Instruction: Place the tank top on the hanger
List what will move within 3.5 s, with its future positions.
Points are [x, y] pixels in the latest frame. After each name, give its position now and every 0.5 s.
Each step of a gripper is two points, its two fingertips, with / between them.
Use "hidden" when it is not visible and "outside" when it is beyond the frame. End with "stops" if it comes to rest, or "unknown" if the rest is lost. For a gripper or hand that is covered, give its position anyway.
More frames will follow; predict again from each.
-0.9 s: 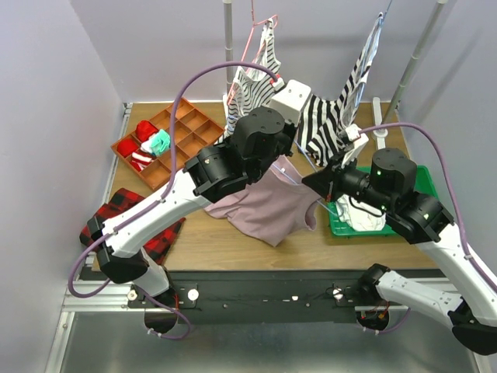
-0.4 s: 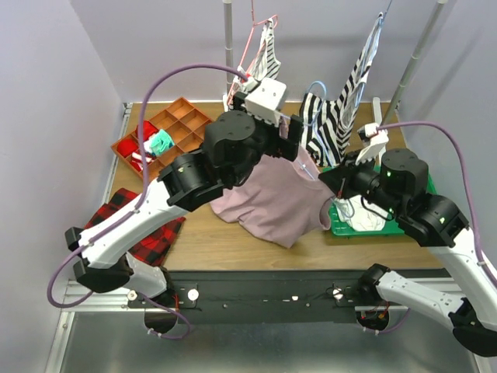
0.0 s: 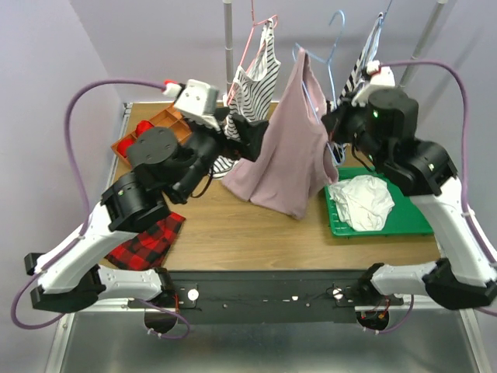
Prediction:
mauve tank top: [284, 146] [296, 117] [295, 119] [293, 114] [292, 105] [292, 108] [293, 111] [295, 115]
light blue wire hanger: [322, 89] [317, 74] [313, 67] [311, 60] [311, 50] [310, 52] stops
robot's left gripper: [232, 108]/[267, 120] [219, 133]/[252, 144] [221, 163]/[251, 174] [220, 175]/[249, 185] [224, 176]/[252, 186] [224, 176]/[252, 186] [222, 178]/[251, 187] [228, 183]/[256, 190]
robot's right gripper: [326, 116]/[326, 116] [314, 84]/[314, 84] [308, 80]/[308, 80] [306, 73]/[306, 73] [307, 63]/[307, 63] [305, 68]/[305, 68] [295, 68]/[310, 71] [307, 90]/[334, 97]

